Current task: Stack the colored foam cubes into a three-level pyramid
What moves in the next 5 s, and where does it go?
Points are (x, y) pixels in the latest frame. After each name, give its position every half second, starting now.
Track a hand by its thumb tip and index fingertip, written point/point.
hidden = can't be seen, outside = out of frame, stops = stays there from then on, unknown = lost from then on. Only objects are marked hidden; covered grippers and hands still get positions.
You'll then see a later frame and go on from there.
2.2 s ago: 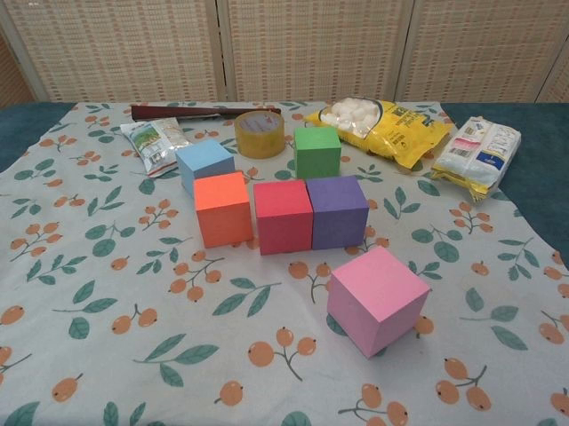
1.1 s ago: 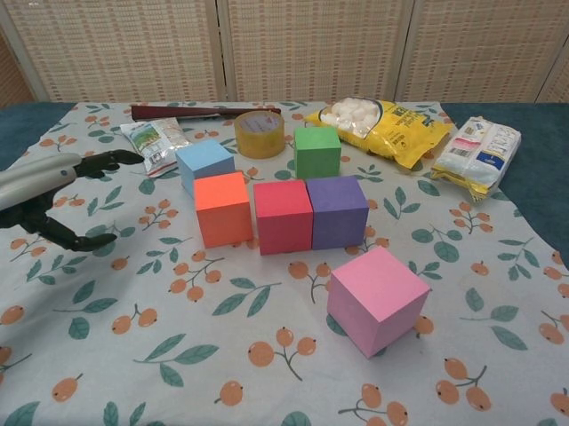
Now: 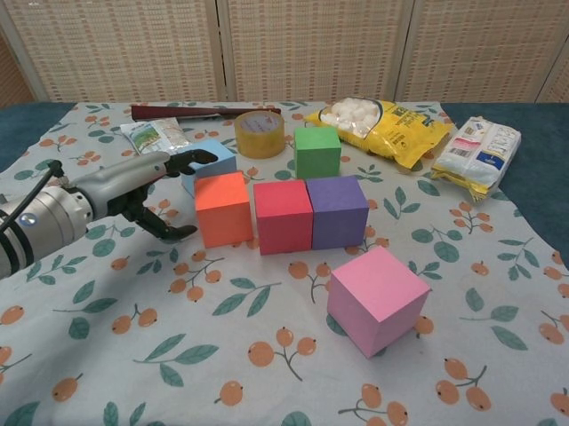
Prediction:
orange foam cube: (223, 209) (223, 209) (226, 209) (227, 211) (229, 212) (225, 218) (223, 230) (233, 224) (238, 226) (240, 230) (242, 232)
left robot hand: (195, 229)/(216, 159) (207, 222)/(225, 154) (217, 217)/(230, 149) (217, 218)/(233, 150) (218, 221)/(238, 149) (214, 229)/(236, 156) (212, 239)/(235, 166) (223, 233)/(242, 160) (227, 236)/(246, 163) (230, 239)/(248, 166) (232, 241)/(251, 169)

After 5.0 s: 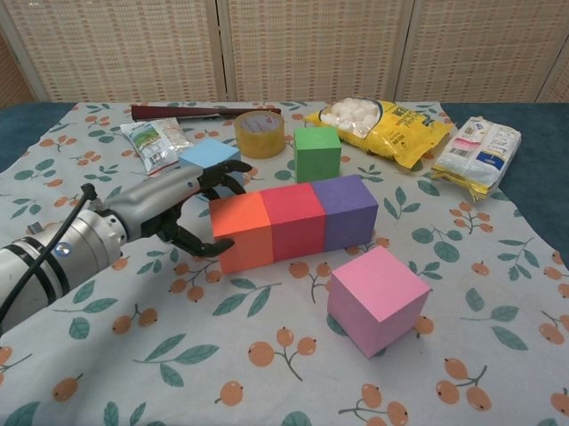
pink foam cube: (377, 301) (377, 301) (377, 301) (377, 301) (377, 301) (377, 301) (377, 301) (377, 301) (379, 282) (320, 226) (246, 161)
left robot hand: (232, 241)/(251, 169) (233, 241)/(251, 170) (229, 239)/(250, 163) (206, 227)/(227, 146) (104, 209)/(131, 122) outside outside outside outside outside outside
right robot hand: outside outside outside outside outside (490, 279)/(403, 184) (431, 308)/(341, 229) (409, 328)/(327, 252) (406, 307)/(346, 240) (339, 245)/(297, 185) (257, 175)/(230, 122)

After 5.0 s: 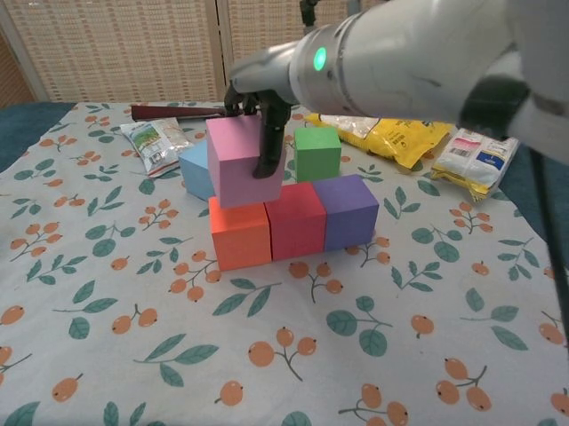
pink foam cube: (246, 161) (251, 176) (265, 181) (268, 182) (269, 182) stops
right robot hand: (257, 175)/(230, 122) (263, 188)/(235, 136) (277, 193)/(247, 143) (280, 195)/(250, 144) (285, 191)/(249, 136) (301, 169)/(265, 112) (329, 138)/(301, 83) (336, 145)/(310, 91) (325, 172)/(297, 114) (318, 179)/(291, 116) (315, 185)/(286, 118)

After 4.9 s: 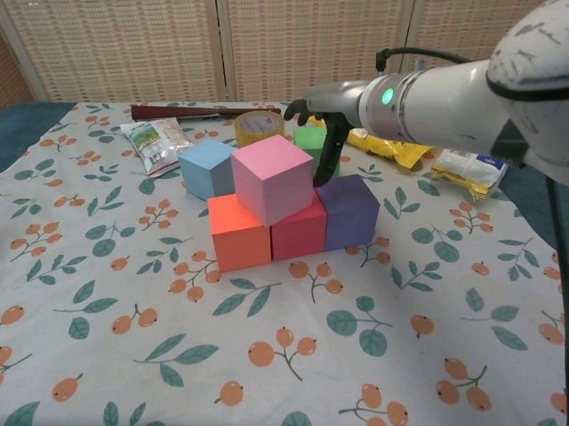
green foam cube: (317, 154) (317, 154) (317, 154) (317, 154) (317, 154) (317, 154) (317, 154) (317, 157) (330, 134) (371, 109) (371, 142)
right robot hand: (315, 185)/(286, 118) (314, 186)/(284, 118) (310, 191)/(278, 122) (324, 181)/(292, 112) (348, 162)/(316, 93) (340, 153)/(322, 92) (322, 169)/(310, 113) (317, 172)/(311, 131) (331, 147)/(323, 104) (379, 123)/(358, 74) (381, 155)/(353, 106)

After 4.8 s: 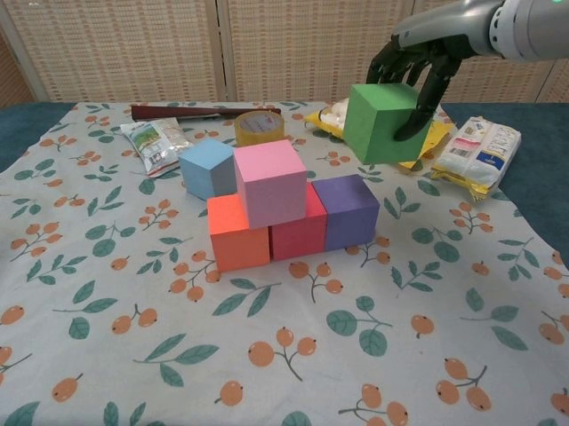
green foam cube: (387, 123) (347, 170) (333, 164) (328, 170) stops
left robot hand: outside outside outside outside outside outside outside outside outside (85, 158)/(120, 94) (131, 165)/(171, 108)
right robot hand: (397, 137)/(370, 88) (357, 183)/(327, 132) (341, 178)/(315, 129) (336, 183)/(309, 133) (337, 185)/(310, 134) (334, 183)/(305, 135) (331, 183)/(299, 133) (346, 181)/(302, 113) (403, 160)/(348, 77) outside outside

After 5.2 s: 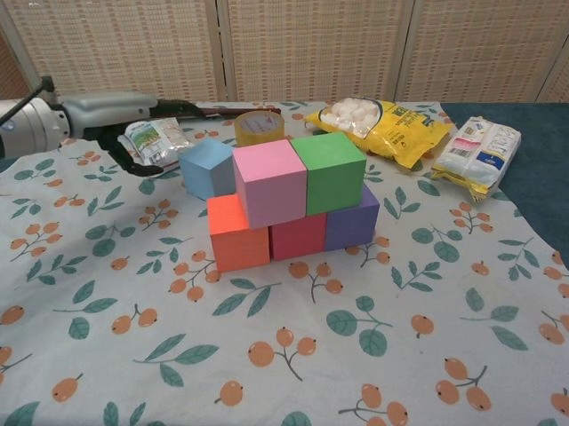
light blue foam cube: (212, 170) (212, 170) (212, 170) (213, 168) (213, 140) (211, 94) (252, 39) (295, 53) (292, 78) (289, 92) (287, 102)
left robot hand: (162, 170)/(204, 117) (193, 178)/(239, 131) (201, 183)/(247, 141) (209, 178)/(253, 136) (209, 150)/(252, 101) (206, 104)/(248, 47) (237, 54)/(307, 0) (278, 72)/(365, 0) (275, 99)/(366, 24) (270, 112)/(362, 41) (268, 122)/(358, 51)

